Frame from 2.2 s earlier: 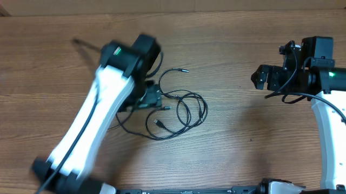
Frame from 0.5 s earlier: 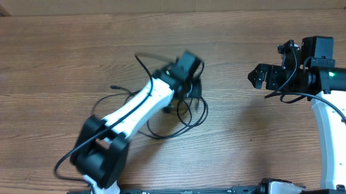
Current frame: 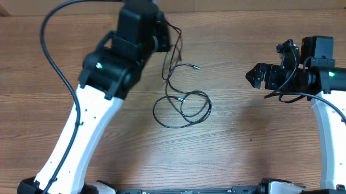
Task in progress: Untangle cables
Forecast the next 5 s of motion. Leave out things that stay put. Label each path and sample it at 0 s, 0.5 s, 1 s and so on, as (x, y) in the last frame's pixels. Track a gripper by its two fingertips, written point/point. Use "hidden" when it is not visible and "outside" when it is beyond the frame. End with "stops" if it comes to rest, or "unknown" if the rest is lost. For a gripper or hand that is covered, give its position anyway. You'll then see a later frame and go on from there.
black cable with silver plugs: (183, 101) (183, 102) (183, 102) (183, 102) (183, 102) (184, 101) (203, 88) (215, 79) (216, 78) (220, 78) (222, 82)
thin black USB cable: (167, 62) (158, 77) (157, 79) (157, 79) (157, 79) (157, 79) (159, 81) stops
robot's left gripper: (154, 24)/(156, 24) (141, 52)/(160, 50) (177, 94)/(191, 96) (178, 105)/(190, 108) (179, 104)/(189, 107) (182, 109)/(182, 109) (201, 65)/(201, 65) (206, 58)/(206, 58) (212, 57)/(212, 57) (207, 59)/(207, 59) (201, 68)/(201, 68)
robot's right gripper: (248, 76)/(273, 80) (248, 76)/(273, 80) (248, 76)/(273, 80) (248, 76)/(273, 80) (248, 76)/(273, 80) (248, 76)/(273, 80) (245, 75)/(269, 79) (236, 71)/(256, 74) (237, 65)/(246, 66) (235, 66)/(235, 66) (233, 69)/(233, 69)

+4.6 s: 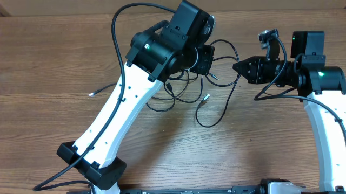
black cable with silver plugs: (221, 78) (222, 82) (221, 85) (219, 85) (217, 87) (214, 87) (203, 78) (192, 75) (193, 81) (196, 82) (198, 83)
robot's left gripper: (204, 59)/(204, 59) (202, 68)/(202, 68) (209, 60)/(216, 61) (202, 54)/(212, 57) (198, 57)/(212, 60) (204, 64)/(204, 64) (180, 50)/(181, 51) (183, 50)/(183, 50) (179, 57)/(179, 57) (185, 60)/(185, 60) (188, 60)/(189, 60)
robot's right gripper: (235, 67)/(235, 67) (232, 69)/(232, 69) (230, 71)/(230, 71) (227, 75)/(227, 75) (226, 78)/(226, 78) (223, 76)/(223, 76) (236, 76)/(236, 76) (216, 78)/(222, 77) (210, 81)/(215, 77) (214, 79)/(218, 76) (213, 79)/(215, 78)

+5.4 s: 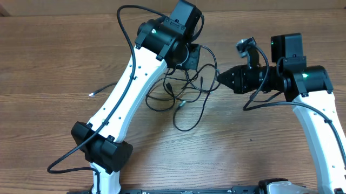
black cable with silver plugs: (200, 85) (194, 82) (197, 83) (203, 86) (210, 86) (213, 85) (216, 79) (222, 75) (206, 74) (193, 73) (192, 74)
robot's left gripper: (187, 62)/(187, 62) (175, 62)/(175, 62) (182, 65)/(182, 65) (188, 68)/(188, 68) (205, 71)/(205, 71) (208, 73)/(208, 73) (210, 66)/(210, 66) (207, 68)/(207, 68) (190, 61)/(190, 61) (166, 54)/(166, 54) (145, 52)/(145, 52)
robot's right gripper: (219, 79)/(219, 79) (257, 77)/(258, 77) (213, 74)/(220, 72) (212, 76)/(217, 74) (212, 73)/(220, 75) (211, 63)/(217, 68) (216, 53)/(221, 60) (219, 48)/(219, 48) (198, 45)/(198, 45) (198, 48)/(198, 48) (239, 55)/(239, 55)

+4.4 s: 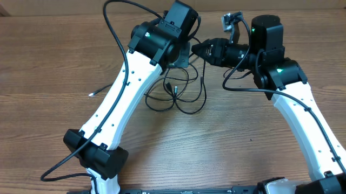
black cable with silver plugs: (194, 73) (193, 74) (192, 75) (191, 77) (198, 76) (196, 77) (180, 68) (191, 73) (199, 77) (196, 77) (192, 75)
robot's left gripper: (171, 56)/(171, 56) (147, 52)/(147, 52) (158, 53)/(158, 53) (172, 57)/(173, 57) (181, 59)/(182, 59) (175, 56)/(175, 56) (165, 48)/(165, 48) (173, 54)/(173, 54) (185, 61)/(185, 61) (180, 55)/(180, 55) (178, 54)/(178, 54)
robot's right gripper: (195, 49)/(195, 49) (230, 53)/(230, 53) (231, 61)/(240, 65) (206, 69)/(216, 67) (201, 65)/(211, 61) (206, 70)/(209, 69) (202, 74)/(212, 71) (198, 62)/(207, 57) (201, 62)/(204, 60) (201, 68)/(205, 66) (202, 69)/(206, 67)

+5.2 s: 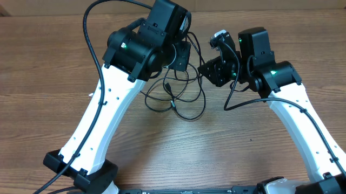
black cable with silver plugs: (190, 74) (193, 75) (195, 76) (195, 77) (193, 76) (193, 76) (198, 76) (203, 76) (200, 72) (192, 65) (187, 62)
robot's left gripper: (178, 54)/(178, 54) (180, 56)/(180, 56) (183, 58)/(183, 58) (181, 56)/(182, 56) (181, 55)/(181, 55) (180, 56)/(181, 56) (184, 57)/(184, 57) (175, 54)/(175, 54) (128, 49)/(128, 49) (158, 44)/(158, 44) (177, 52)/(177, 52)
robot's right gripper: (200, 69)/(207, 65) (203, 68)/(210, 63) (204, 69)/(205, 68) (204, 74)/(206, 73) (204, 74)/(208, 71) (208, 73)/(212, 69) (207, 71)/(208, 69) (213, 78)/(214, 78) (245, 70)/(245, 70) (230, 71)/(235, 71) (211, 68)/(225, 62)

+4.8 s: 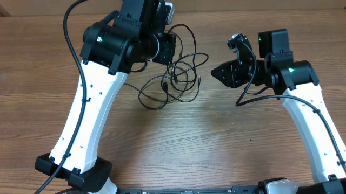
black cable with silver plugs: (187, 61) (188, 64) (189, 68) (190, 71) (194, 71) (195, 70) (187, 69) (190, 71) (201, 76) (205, 74) (206, 73)
robot's left gripper: (170, 49)/(171, 49) (182, 54)/(182, 54) (178, 51)/(178, 51) (178, 51)/(178, 51) (178, 50)/(178, 50) (158, 47)/(159, 47) (167, 44)/(167, 44) (187, 58)/(187, 58) (198, 44)/(198, 44) (209, 39)/(209, 40) (212, 35)/(212, 35)
robot's right gripper: (213, 72)/(221, 68) (211, 67)/(225, 60) (210, 84)/(219, 77) (206, 78)/(214, 69) (211, 79)/(212, 78) (255, 73)/(255, 73) (231, 72)/(245, 74) (206, 64)/(217, 57) (206, 64)/(206, 64) (200, 66)/(203, 63) (201, 65)/(202, 64)

